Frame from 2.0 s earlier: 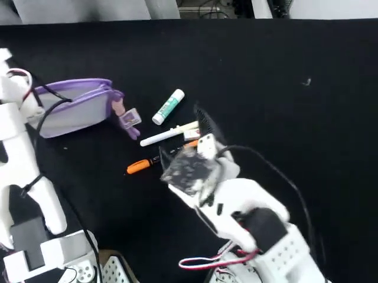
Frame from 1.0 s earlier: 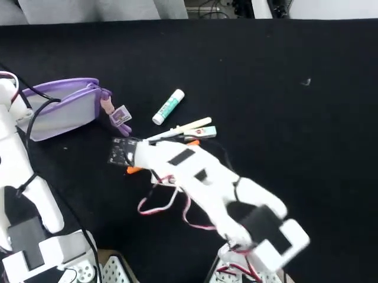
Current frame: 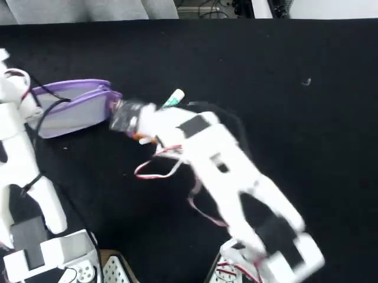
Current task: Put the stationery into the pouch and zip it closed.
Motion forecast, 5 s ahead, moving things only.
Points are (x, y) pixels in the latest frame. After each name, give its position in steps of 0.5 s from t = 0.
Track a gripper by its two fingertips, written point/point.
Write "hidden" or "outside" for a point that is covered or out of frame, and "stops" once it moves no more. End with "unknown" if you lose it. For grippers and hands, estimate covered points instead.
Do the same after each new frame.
purple mesh pouch: (72, 108) (97, 105) (106, 104) (106, 104) (106, 104) (100, 104) (82, 105) (67, 106) (58, 107) (55, 106) (83, 103)
orange and black pen: (165, 141) (167, 99) (138, 83) (120, 84) (105, 83) hidden hidden hidden hidden hidden hidden
white and yellow pen: (176, 132) (176, 132) (176, 132) hidden (176, 132) (176, 132) (176, 132) (176, 132) (176, 132) (174, 130) (179, 108)
eraser in green sleeve: hidden hidden hidden (200, 133) (200, 133) (200, 133) (200, 133) (200, 133) (200, 133) (202, 142) (203, 146)
left gripper: (38, 116)/(41, 108) (62, 113)/(65, 106) (72, 112)/(75, 105) (72, 112)/(75, 105) (72, 112)/(75, 105) (66, 112)/(69, 105) (50, 113)/(52, 106) (34, 115)/(37, 108) (24, 116)/(27, 109) (22, 117)/(25, 110) (50, 113)/(53, 106)
right gripper: (158, 143)/(159, 136) (156, 97)/(165, 89) (126, 83)/(139, 72) (109, 81)/(124, 73) (97, 84)/(112, 71) (109, 95)/(133, 69) (140, 128)/(158, 99) (164, 153)/(176, 122) (160, 146)/(166, 121) (159, 136)/(161, 123) (163, 114)/(167, 108)

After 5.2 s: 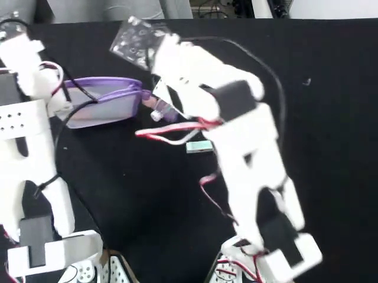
purple mesh pouch: (102, 102) (116, 102) (116, 102) (116, 101) (116, 103) (110, 104) (101, 102) (85, 101) (47, 101) (47, 104) (47, 104)
white and yellow pen: (182, 94) (149, 65) (127, 87) (129, 75) (126, 56) hidden hidden hidden hidden hidden hidden
left gripper: (68, 110)/(71, 103) (83, 110)/(86, 103) (83, 110)/(86, 103) (83, 110)/(86, 103) (84, 111)/(86, 104) (79, 111)/(81, 104) (69, 110)/(72, 103) (53, 110)/(56, 103) (17, 113)/(20, 106) stops
right gripper: (166, 103)/(172, 97) (131, 60)/(145, 47) (110, 81)/(123, 69) (116, 64)/(129, 55) (112, 45)/(126, 37) (121, 45)/(142, 34) (145, 52)/(180, 38) (165, 64)/(208, 44) (170, 92)/(198, 66) (159, 104)/(189, 98) (156, 110)/(179, 108)

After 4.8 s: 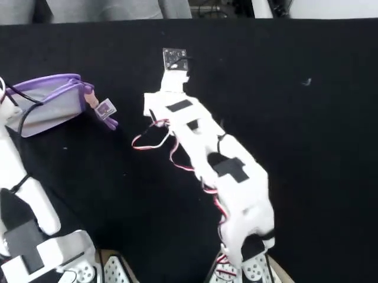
purple mesh pouch: (47, 104) (47, 104) (47, 104) (80, 103) (111, 107) stops
green and white glue stick: hidden (165, 107) hidden (159, 20) (184, 2) (150, 30) (116, 59) (108, 69) (106, 74) (105, 70) (112, 108)
left gripper: (17, 115)/(20, 108) (17, 115)/(20, 108) (17, 115)/(20, 108) (48, 112)/(50, 105) (80, 112)/(82, 105) stops
right gripper: (154, 108)/(183, 106) (159, 112)/(172, 111) (158, 94)/(171, 94) (152, 39)/(167, 37) (166, 16)/(192, 12) (138, 50)/(161, 43) (109, 84)/(130, 75) (102, 92)/(121, 80) (101, 93)/(118, 80) (97, 87)/(116, 73) (100, 93)/(126, 68)

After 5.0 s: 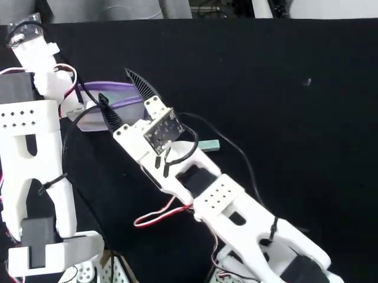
purple mesh pouch: (112, 106) (110, 106) (104, 106) (103, 106) (103, 106) (103, 105) (104, 105) stops
eraser in green sleeve: (203, 146) (203, 146) hidden hidden (203, 147) (197, 145) (168, 124) (140, 102) (122, 88) (119, 83) (116, 78)
left gripper: (80, 112)/(83, 105) (79, 111)/(81, 104) (70, 110)/(73, 103) (69, 110)/(72, 103) (69, 110)/(72, 103) (69, 110)/(72, 103) (71, 110)/(74, 103) (73, 110)/(76, 103) stops
right gripper: (100, 93)/(126, 68) (128, 114)/(152, 82) (179, 142)/(204, 106) (195, 164)/(208, 136) (197, 159)/(202, 135) (193, 151)/(195, 139) (165, 131)/(170, 116) (136, 111)/(145, 92) (117, 97)/(130, 76) (112, 91)/(129, 70) (107, 84)/(128, 64)

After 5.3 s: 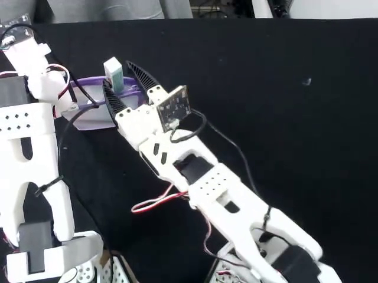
purple mesh pouch: (106, 103) (104, 103) (102, 103) (90, 102) (50, 96) (50, 98) (52, 98) (53, 98) (65, 99) (93, 101) (116, 103)
green and white glue stick: (106, 111) (104, 110) (103, 109) (92, 106) (54, 95) (55, 96) (56, 96) (58, 96) (69, 99) (96, 107) (117, 113)
eraser in green sleeve: (115, 75) (137, 97) (160, 118) (178, 135) hidden hidden hidden hidden (178, 124) (174, 94) (156, 74)
left gripper: (74, 110)/(77, 103) (71, 110)/(73, 103) (68, 109)/(70, 102) (56, 110)/(59, 103) (21, 114)/(24, 107) (20, 114)/(23, 107) (22, 114)/(25, 107) (24, 114)/(27, 107) (36, 113)/(38, 106) (62, 109)/(65, 102) (84, 106)/(87, 98)
right gripper: (104, 80)/(127, 61) (133, 89)/(161, 73) (163, 98)/(195, 85) (183, 111)/(218, 100) (171, 134)/(202, 119) (167, 136)/(192, 122) (169, 134)/(189, 124) (171, 132)/(186, 126) (170, 119)/(183, 114) (164, 90)/(181, 82) (144, 70)/(164, 61)

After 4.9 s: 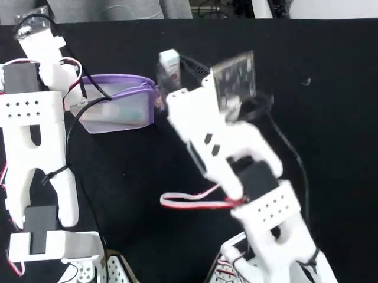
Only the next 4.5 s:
purple mesh pouch: (116, 103) (115, 104) (114, 104) (113, 104) (113, 104) (113, 105) (113, 105) (113, 105) (120, 102) (138, 94)
green and white glue stick: (117, 113) (116, 113) (115, 113) (114, 113) (114, 113) (114, 113) (114, 113) (114, 113) (119, 111) (132, 107)
eraser in green sleeve: (171, 70) (127, 71) (116, 72) (113, 74) hidden hidden hidden hidden hidden hidden
left gripper: (84, 106)/(87, 98) (83, 106)/(86, 99) (82, 106)/(85, 99) (80, 106)/(83, 99) (80, 106)/(83, 99) (80, 106)/(83, 99) (80, 106)/(83, 99) (80, 106)/(83, 99) (89, 103)/(92, 96) (113, 94)/(115, 87)
right gripper: (159, 66)/(179, 57) (115, 67)/(134, 57) (106, 68)/(124, 59) (103, 71)/(121, 63) (128, 66)/(162, 44) (164, 96)/(196, 78) (148, 109)/(171, 94) (149, 106)/(162, 95) (159, 103)/(169, 96) (176, 96)/(187, 91)

